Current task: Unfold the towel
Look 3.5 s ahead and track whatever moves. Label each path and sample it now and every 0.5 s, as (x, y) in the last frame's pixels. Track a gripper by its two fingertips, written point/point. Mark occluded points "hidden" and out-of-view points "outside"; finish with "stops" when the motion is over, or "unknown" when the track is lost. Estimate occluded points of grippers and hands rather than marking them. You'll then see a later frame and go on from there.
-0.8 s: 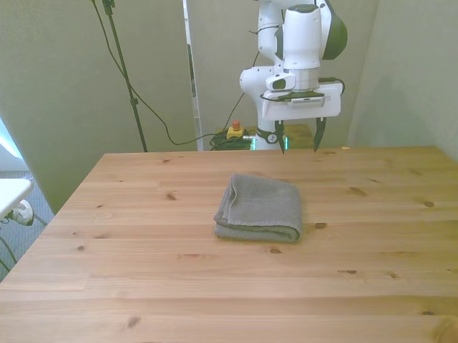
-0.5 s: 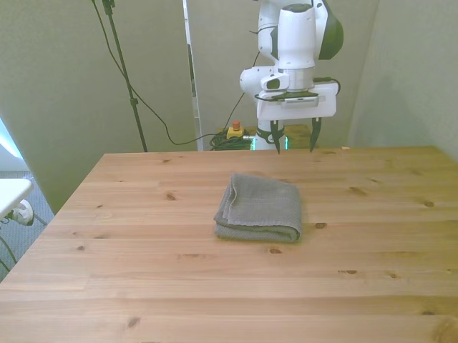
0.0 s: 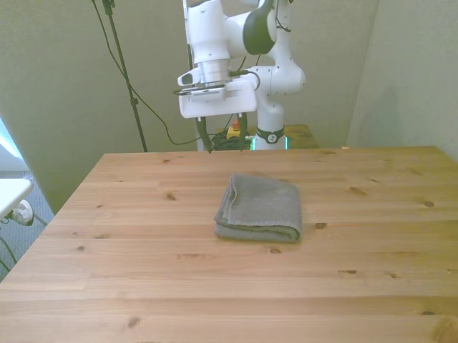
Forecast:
gray towel: (260, 209) (260, 209) (260, 209) (260, 208) (261, 207) (262, 205) (293, 201) (301, 202)
robot gripper: (210, 153)/(241, 151) (226, 175)/(255, 169) (234, 189)/(263, 180) (234, 187)/(259, 180) (243, 180)/(258, 176) (258, 166)/(267, 166) (314, 152)/(320, 151) (328, 157)/(334, 154)

